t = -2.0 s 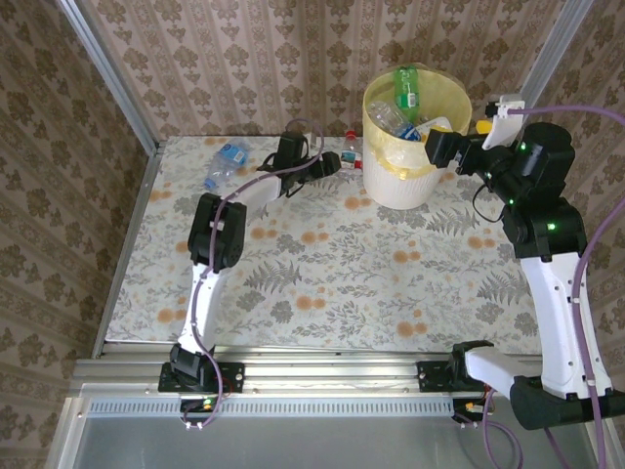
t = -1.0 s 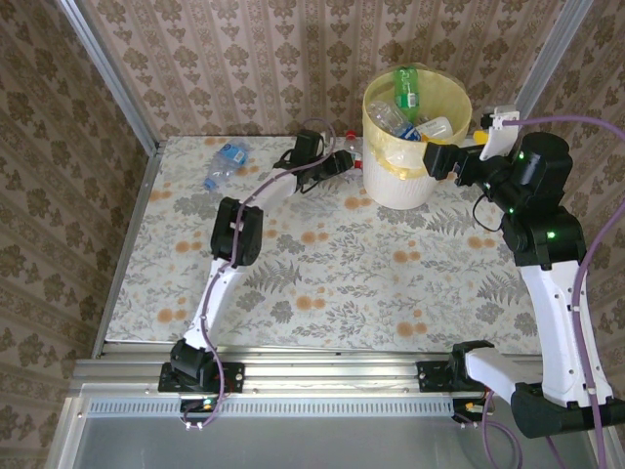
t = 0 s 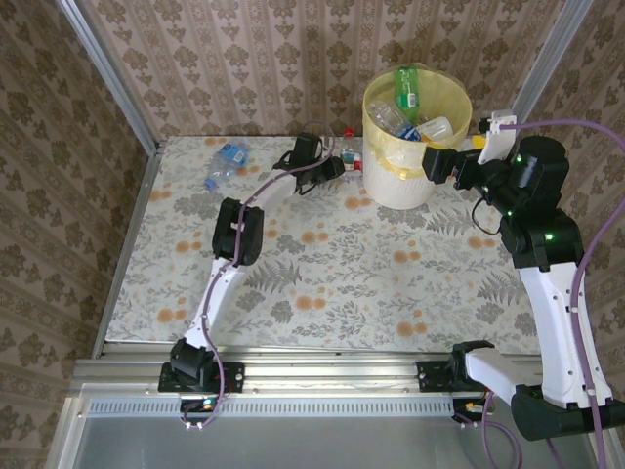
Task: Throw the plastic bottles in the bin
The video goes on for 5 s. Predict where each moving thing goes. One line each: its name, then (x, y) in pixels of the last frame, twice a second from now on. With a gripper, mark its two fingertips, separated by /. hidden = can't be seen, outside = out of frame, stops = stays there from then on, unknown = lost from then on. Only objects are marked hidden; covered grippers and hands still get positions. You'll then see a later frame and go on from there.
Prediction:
clear bottle with red cap and label: (350, 156) (343, 166) (334, 168) (339, 173) (349, 171) (362, 176) (375, 185) (381, 183) (394, 170) (428, 135) (460, 110)
robot's left gripper: (338, 170)/(343, 168) (329, 180)/(333, 179) (319, 183)/(323, 182) (322, 188)/(326, 189) (331, 186)/(335, 188) (342, 190)/(345, 194) (354, 196)/(357, 200) (354, 191)/(361, 201) (334, 182)/(354, 203) (308, 180)/(334, 199) (296, 183)/(325, 200)
robot's right gripper: (431, 145)/(473, 139) (429, 147)/(470, 141) (427, 148)/(467, 143) (407, 157)/(441, 150) (373, 179)/(402, 169) (365, 178)/(392, 169) (364, 176)/(388, 165) (368, 176)/(381, 170) (384, 164)/(400, 157) (426, 125)/(451, 117) (464, 95)/(495, 89)

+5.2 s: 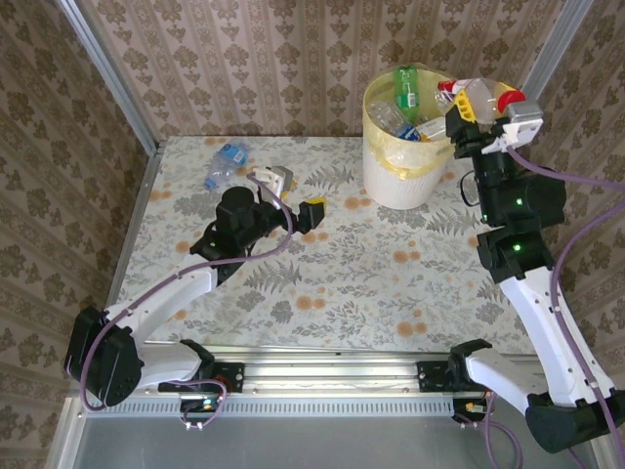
clear bottle with red cap and label: (473, 100) (450, 115) (469, 126) (479, 131) stops
robot's left gripper: (294, 183)/(323, 199) (285, 180)/(315, 195) (273, 183)/(303, 194) (271, 190)/(300, 200) (276, 188)/(304, 199) (276, 186)/(303, 196) (269, 179)/(294, 185) (268, 174)/(291, 178) (265, 171)/(289, 175) stops
robot's right gripper: (466, 90)/(497, 85) (462, 55)/(502, 61) (456, 74)/(495, 81) (460, 98)/(500, 107) (495, 139)/(522, 162) (499, 147)/(506, 173) (489, 133)/(487, 156) (489, 129)/(485, 151) (482, 129)/(479, 150) (486, 126)/(482, 146) (484, 134)/(483, 138)

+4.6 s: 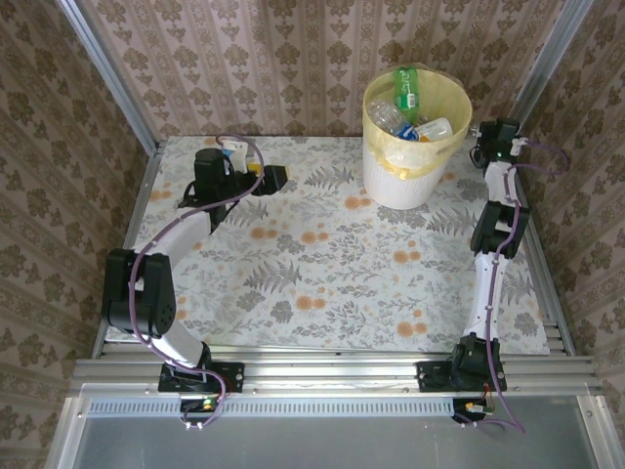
clear bottle with red cap and label: (482, 134) (481, 135) (480, 135) (482, 137) (493, 142) (513, 115) (499, 79) (459, 79) (434, 96) (435, 109) (436, 108)
robot's left gripper: (263, 167)/(287, 169) (262, 169)/(286, 171) (260, 165)/(284, 168) (258, 168)/(281, 172) (253, 168)/(277, 175) (249, 176)/(273, 183) (243, 179)/(269, 185) (238, 184)/(265, 189) (226, 189)/(254, 191) (207, 178)/(239, 174) (206, 173)/(237, 172)
robot's right gripper: (487, 127)/(483, 144) (483, 135)/(483, 138) (476, 139)/(476, 141) (471, 141)/(471, 142) (490, 149)/(490, 150) (523, 131)/(523, 132) (483, 99)/(483, 99) (469, 73)/(469, 73) (441, 82)/(471, 87) (440, 91)/(479, 95) (423, 123)/(459, 125)

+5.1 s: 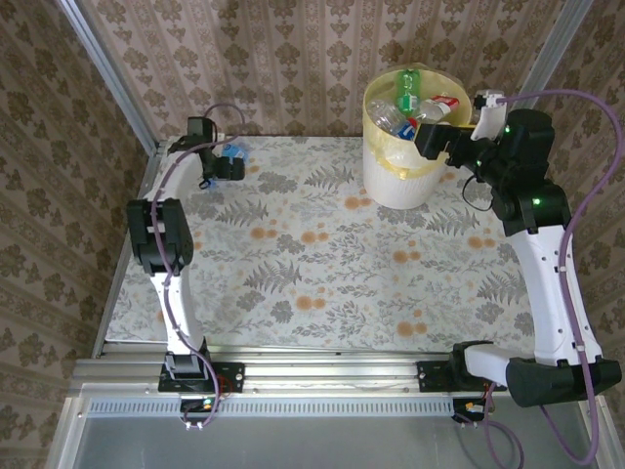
clear bottle with light blue label: (226, 163) (226, 163) (231, 163) (232, 172) (291, 160) (323, 162) (352, 165) (353, 165) (425, 113) (464, 89) (467, 96)
robot's left gripper: (206, 172)/(237, 173) (206, 169)/(235, 171) (214, 176)/(238, 178) (220, 186)/(234, 187) (271, 181)/(284, 186) (314, 183)/(326, 191) (331, 189)/(342, 198) (316, 179)/(342, 200) (270, 176)/(298, 190) (259, 180)/(289, 191) (252, 179)/(282, 187)
robot's right gripper: (422, 127)/(458, 128) (418, 136)/(454, 138) (418, 137)/(452, 139) (414, 146)/(447, 150) (380, 155)/(406, 160) (345, 170)/(364, 176) (345, 169)/(358, 174) (355, 166)/(361, 168) (416, 124)/(427, 123) (467, 101)/(481, 100) (456, 73)/(487, 81)

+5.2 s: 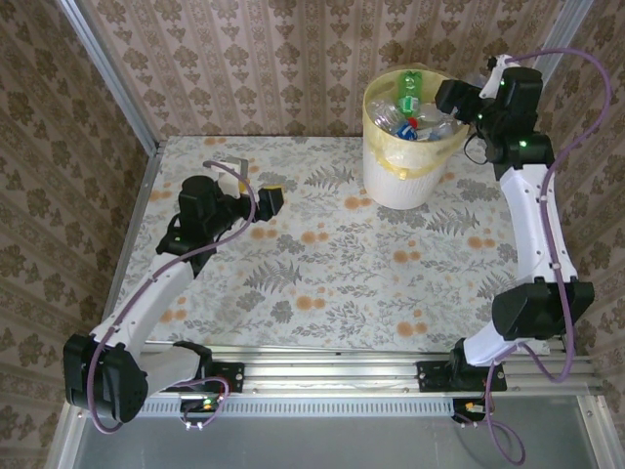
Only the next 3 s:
robot's left gripper: (249, 180)/(280, 188) (246, 186)/(276, 192) (226, 198)/(258, 198) (187, 224)/(223, 220) (182, 229)/(216, 226) (188, 222)/(222, 222) (189, 219)/(222, 220)
robot's right gripper: (447, 87)/(478, 97) (458, 83)/(491, 94) (444, 134)/(479, 142) (453, 207)/(489, 217) (440, 204)/(477, 208) (428, 216)/(464, 216) (423, 217)/(457, 220)

